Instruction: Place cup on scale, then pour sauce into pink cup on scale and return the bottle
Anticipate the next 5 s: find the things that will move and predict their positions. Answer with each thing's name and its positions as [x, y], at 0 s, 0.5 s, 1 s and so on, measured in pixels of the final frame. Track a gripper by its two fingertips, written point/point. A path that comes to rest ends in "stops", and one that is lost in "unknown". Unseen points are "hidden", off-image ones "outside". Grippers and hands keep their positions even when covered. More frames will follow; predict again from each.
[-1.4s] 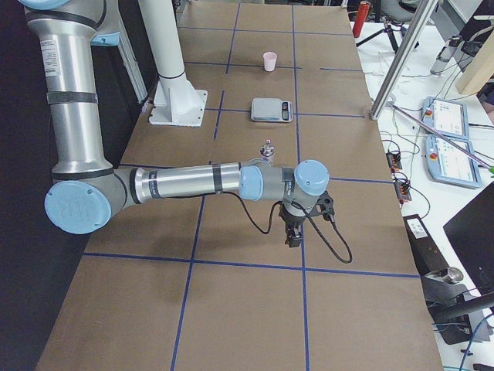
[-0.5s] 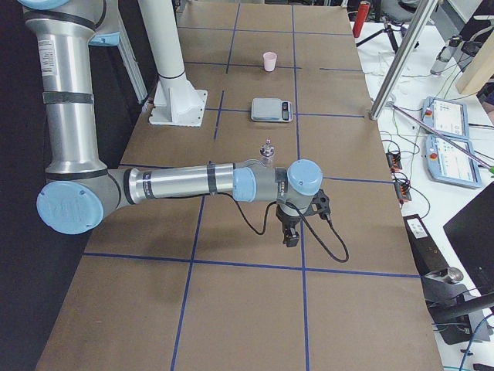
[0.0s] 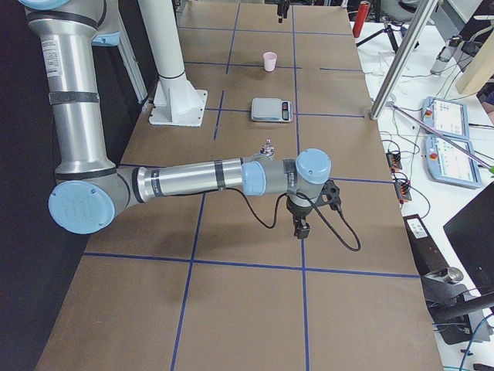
pink cup: [269, 61] [269, 61] [269, 61] [271, 61] [277, 62] [279, 68] [275, 81] [273, 88] [272, 94] [271, 98] [271, 99]
robot's left gripper: [286, 20]/[282, 24] [279, 41]/[275, 46] [277, 48]/[273, 54] [274, 54]/[271, 59] [274, 58]/[274, 58] [282, 62]/[282, 62] [274, 80]/[274, 81] [271, 92]/[271, 92] [271, 93]/[272, 93] [271, 93]/[271, 93] [270, 86]/[271, 90]
robot's right gripper: [289, 209]/[296, 234] [295, 206]/[301, 231] [294, 205]/[298, 230] [293, 204]/[297, 230] [293, 203]/[297, 228] [292, 198]/[295, 223] [292, 195]/[296, 220] [292, 194]/[297, 219] [292, 191]/[297, 216] stops

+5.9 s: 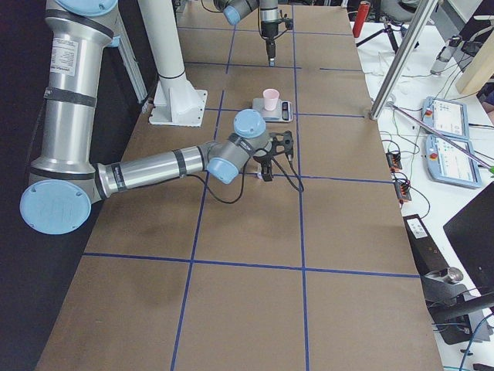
robot's left gripper: [272, 65]/[273, 68] [275, 62]/[276, 65] [279, 52]/[280, 55] [282, 47]/[282, 51] [285, 44]/[284, 49] stops
robot's right gripper: [269, 154]/[270, 176] [252, 137]/[252, 158] [248, 146]/[248, 163] [254, 152]/[252, 168] [259, 151]/[257, 168] [262, 151]/[260, 167] [263, 156]/[261, 173] [263, 159]/[262, 175] [264, 158]/[263, 174] [267, 159]/[267, 175] [269, 159]/[269, 174]

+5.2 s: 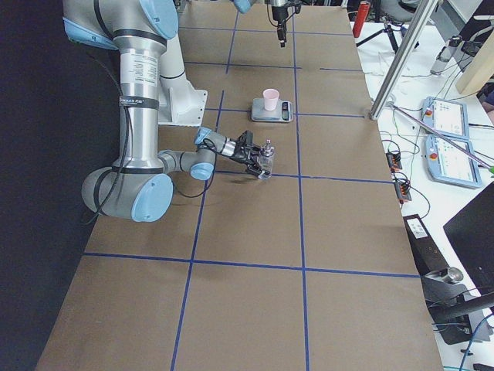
clear glass sauce bottle: [266, 161] [267, 156] [271, 141] [275, 120] [277, 111] [279, 107] stops
robot's left gripper: [286, 44]/[284, 49] [286, 44]/[284, 49] [285, 44]/[284, 48] [286, 41]/[284, 46] [285, 39]/[284, 43] [286, 35]/[285, 40] [290, 29]/[287, 34] stops
robot's right gripper: [270, 159]/[269, 174] [272, 160]/[272, 171] [275, 147]/[276, 157] [279, 126]/[281, 132] [281, 120]/[283, 122] [282, 118]/[286, 115] [281, 117]/[286, 110] [283, 118]/[288, 109] [284, 117]/[289, 106] [284, 115]/[289, 103] [284, 113]/[289, 100]

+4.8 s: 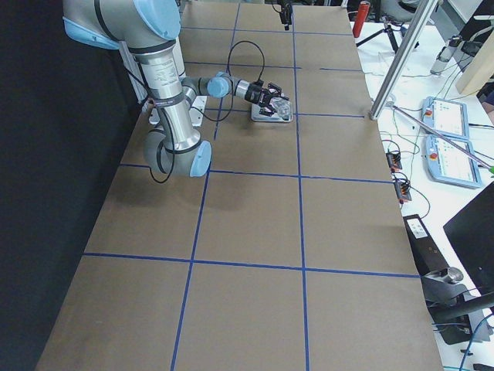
clear glass sauce bottle: [282, 106] [282, 106] [282, 105] [280, 104] [278, 102] [276, 112] [274, 122] [272, 134] [271, 145] [270, 149] [269, 151]
robot's right gripper: [284, 114]/[289, 101] [285, 113]/[290, 100] [286, 111]/[291, 98] [285, 110]/[290, 99] [282, 113]/[285, 107] [279, 118]/[281, 118] [278, 129]/[278, 135] [278, 137]/[276, 146] [277, 148]/[274, 158] [276, 152]/[273, 162] [275, 156]/[272, 165]

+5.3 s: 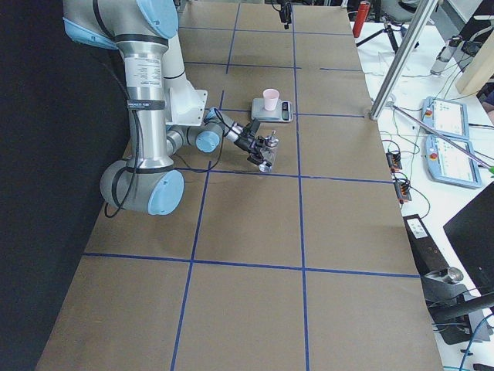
robot's left gripper: [291, 25]/[288, 31] [291, 25]/[288, 30] [291, 24]/[288, 30] [292, 23]/[289, 28] [292, 23]/[289, 29] [292, 24]/[289, 29] [292, 24]/[289, 30] [292, 25]/[289, 30] [293, 26]/[290, 31] [299, 18]/[296, 22] outside/[300, 5]
robot's right gripper: [275, 156]/[271, 166] [274, 157]/[271, 166] [274, 155]/[268, 168] [272, 151]/[267, 165] [263, 150]/[259, 164] [254, 152]/[250, 166] [246, 162]/[244, 174] [249, 173]/[252, 184] [266, 191]/[272, 206] [290, 215]/[297, 236] [298, 217]/[304, 242]

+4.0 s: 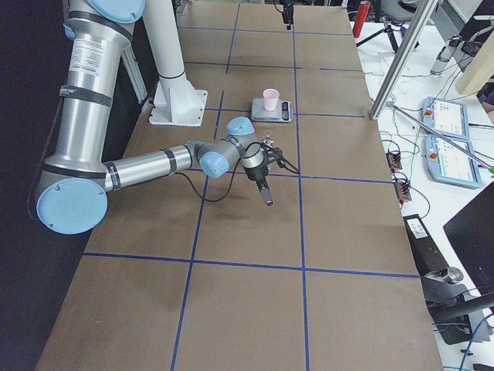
robot's left gripper: [293, 25]/[290, 31] [299, 19]/[296, 24] [304, 0]/[300, 6] outside/[290, 2] outside/[287, 3] outside outside stops
robot's right gripper: [265, 189]/[270, 204] [288, 214]/[296, 235] [298, 217]/[305, 241] [296, 212]/[301, 237] [286, 216]/[291, 242] [285, 218]/[289, 243] [287, 226]/[292, 252] [292, 230]/[297, 256] [296, 230]/[301, 256] [298, 227]/[304, 253] [299, 226]/[305, 251]

